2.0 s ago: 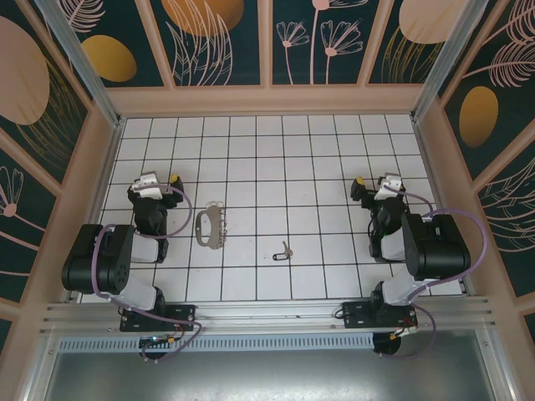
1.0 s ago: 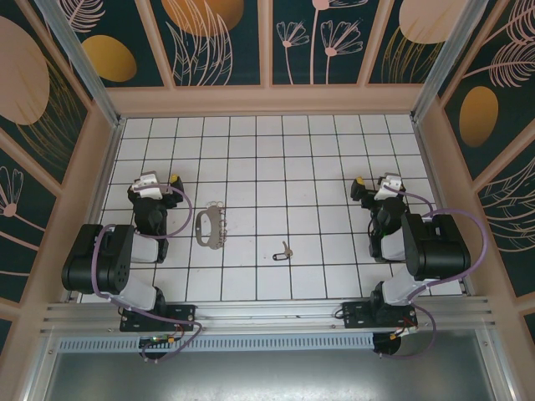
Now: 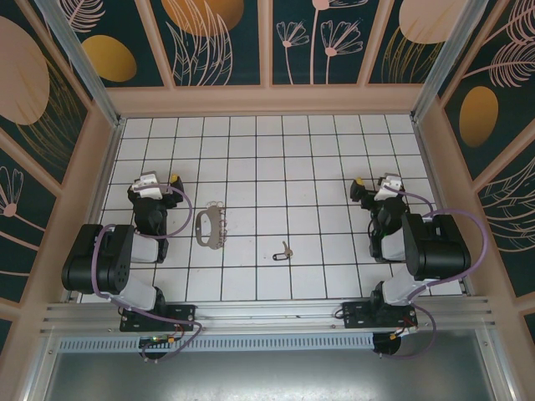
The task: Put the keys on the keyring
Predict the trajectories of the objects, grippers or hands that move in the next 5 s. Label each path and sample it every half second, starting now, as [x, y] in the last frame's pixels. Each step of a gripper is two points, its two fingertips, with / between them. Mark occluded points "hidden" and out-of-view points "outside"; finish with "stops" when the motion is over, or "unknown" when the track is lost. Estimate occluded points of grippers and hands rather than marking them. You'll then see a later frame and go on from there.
metal key holder plate with rings: [211, 226] [211, 226] [211, 226] [211, 226] [211, 226] [211, 228] [217, 229] [217, 229] [217, 229] [221, 229] [233, 229]
robot's left gripper: [142, 182]/[172, 176] [138, 172]/[169, 166] [166, 177]/[191, 169] [201, 216]/[224, 212] [218, 233]/[238, 231] [224, 236]/[244, 233] [244, 230]/[262, 228] [211, 208]/[229, 203] [205, 230]/[224, 223] [214, 234]/[232, 228] [235, 234]/[253, 230]
robot's right gripper: [361, 178]/[389, 182] [353, 171]/[384, 172] [318, 179]/[346, 173] [296, 205]/[317, 193] [295, 208]/[315, 196] [301, 203]/[322, 192] [309, 202]/[328, 193] [282, 228]/[294, 218] [269, 232]/[281, 221] [270, 227]/[284, 216] [281, 223]/[295, 211]

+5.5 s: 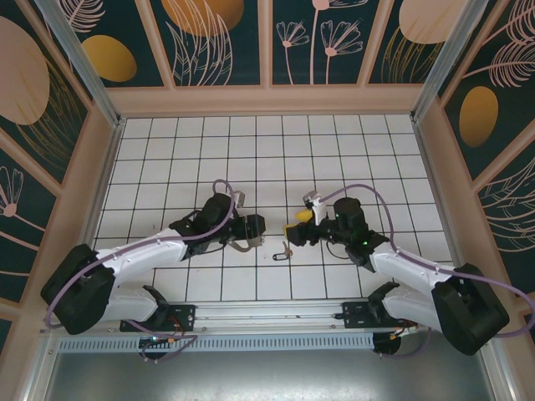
metal key holder plate with rings: [245, 230] [245, 230] [245, 230] [245, 230] [245, 230] [245, 230] [246, 230] [253, 219] [263, 225] [269, 228] [272, 231]
robot's left gripper: [246, 226]/[263, 224] [246, 226]/[253, 226] [247, 225]/[254, 225] [248, 226]/[253, 227] [249, 227]/[254, 228] [252, 228]/[255, 228] [254, 228]/[254, 228] [255, 212]/[255, 212] [261, 210]/[261, 210] [267, 216]/[267, 216] [273, 218]/[273, 218]
robot's right gripper: [284, 227]/[295, 216] [281, 229]/[291, 219] [281, 230]/[292, 219] [280, 229]/[292, 218] [281, 228]/[293, 217] [286, 223]/[299, 212] [293, 218]/[306, 208] [293, 219]/[303, 207] [289, 222]/[293, 211] [285, 218]/[288, 212] [274, 228]/[276, 219]

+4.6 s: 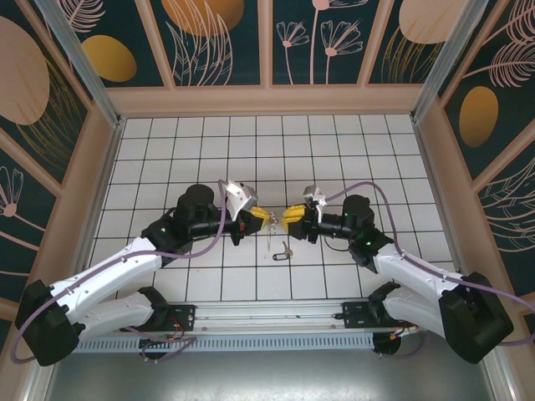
metal key holder plate with rings: [271, 228] [272, 231] [273, 236] [275, 242] [278, 226] [274, 231] [271, 232] [273, 232] [264, 230] [256, 229] [258, 232]
robot's left gripper: [268, 216]/[268, 216] [274, 218]/[274, 218] [276, 221]/[276, 221] [279, 227]/[279, 227] [273, 217]/[273, 217] [272, 217]/[272, 217] [271, 218]/[271, 218] [271, 218]/[271, 218] [252, 222]/[252, 222] [256, 221]/[256, 221] [261, 219]/[267, 223]
robot's right gripper: [281, 221]/[284, 214] [275, 228]/[277, 218] [276, 234]/[277, 224] [280, 246]/[281, 230] [286, 240]/[287, 232] [288, 228]/[290, 220] [288, 221]/[291, 214] [286, 224]/[291, 214] [296, 212]/[305, 203] [301, 208]/[312, 199] [306, 207]/[317, 199]

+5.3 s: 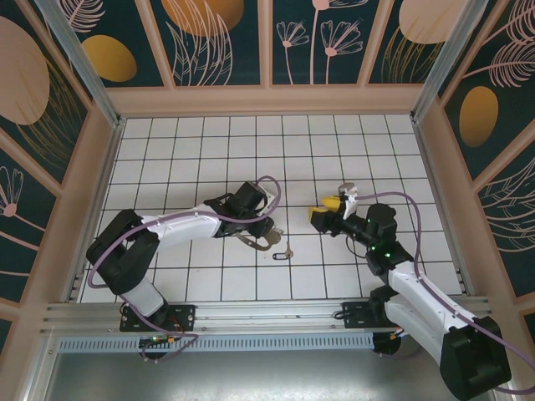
metal key holder plate with rings: [260, 234] [262, 233] [262, 233] [262, 233] [263, 231] [263, 231] [265, 231] [268, 240] [270, 251] [272, 259] [275, 257]
robot's left gripper: [260, 219]/[268, 224] [271, 234]/[278, 240] [278, 236]/[284, 240] [279, 234]/[284, 237] [281, 231]/[285, 234] [282, 231]/[282, 231] [281, 222]/[281, 222] [276, 228]/[276, 228] [274, 233]/[274, 233] [272, 240]/[272, 240] [272, 242]/[272, 242]
robot's right gripper: [310, 208]/[321, 200] [313, 212]/[327, 204] [316, 210]/[330, 202] [318, 209]/[332, 202] [320, 208]/[334, 202] [321, 208]/[336, 202] [319, 211]/[332, 203] [301, 229]/[304, 217] [288, 238]/[289, 225] [275, 248]/[275, 235] [274, 243]/[274, 243]

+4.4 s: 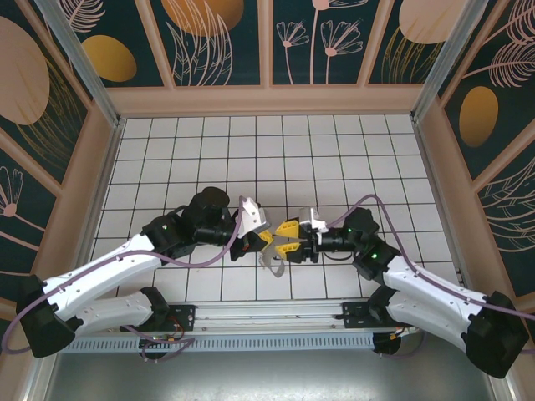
metal key holder plate with rings: [272, 260] [274, 257] [277, 255] [278, 253] [278, 250] [275, 242] [270, 253] stops

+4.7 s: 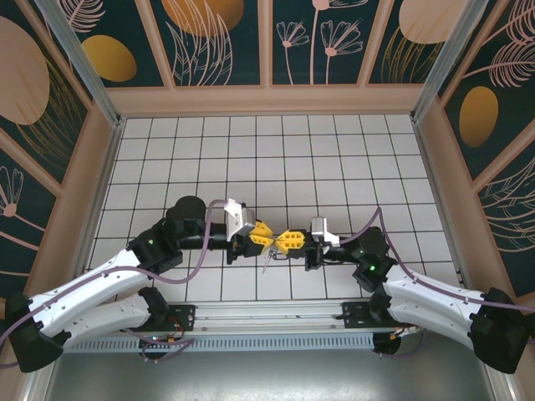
metal key holder plate with rings: [270, 255] [270, 255] [270, 255] [268, 243] [254, 239] [245, 240] [245, 241] stops
robot's left gripper: [272, 234]/[273, 241] [273, 237]/[274, 240] [275, 238]/[275, 238] [268, 228]/[268, 228] [247, 223]/[247, 223] [240, 226]/[240, 226] [239, 229]/[239, 229] stops
robot's right gripper: [277, 241]/[277, 241] [277, 240]/[277, 239] [277, 239]/[277, 239] [280, 244]/[285, 221] [287, 237]/[302, 228] [289, 256]/[300, 252] [287, 257]/[295, 254] [286, 255]/[291, 253] [287, 256]/[291, 255] [289, 255]/[289, 255] [287, 245]/[287, 245]

